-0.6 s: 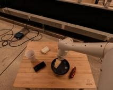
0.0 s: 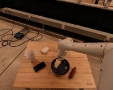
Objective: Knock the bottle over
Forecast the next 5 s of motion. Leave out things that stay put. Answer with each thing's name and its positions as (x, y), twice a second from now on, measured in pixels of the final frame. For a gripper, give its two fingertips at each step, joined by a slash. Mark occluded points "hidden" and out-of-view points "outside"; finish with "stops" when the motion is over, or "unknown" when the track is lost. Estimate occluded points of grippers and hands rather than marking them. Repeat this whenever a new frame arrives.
robot's right gripper: (56, 68)/(62, 60) (56, 68)/(62, 60) (56, 68)/(62, 60) (56, 68)/(62, 60) (56, 68)/(62, 60) (58, 66)/(64, 58) (63, 59)/(68, 51) (64, 53)/(69, 45) (63, 49)/(67, 41) (61, 47)/(65, 39) (58, 48)/(61, 41)

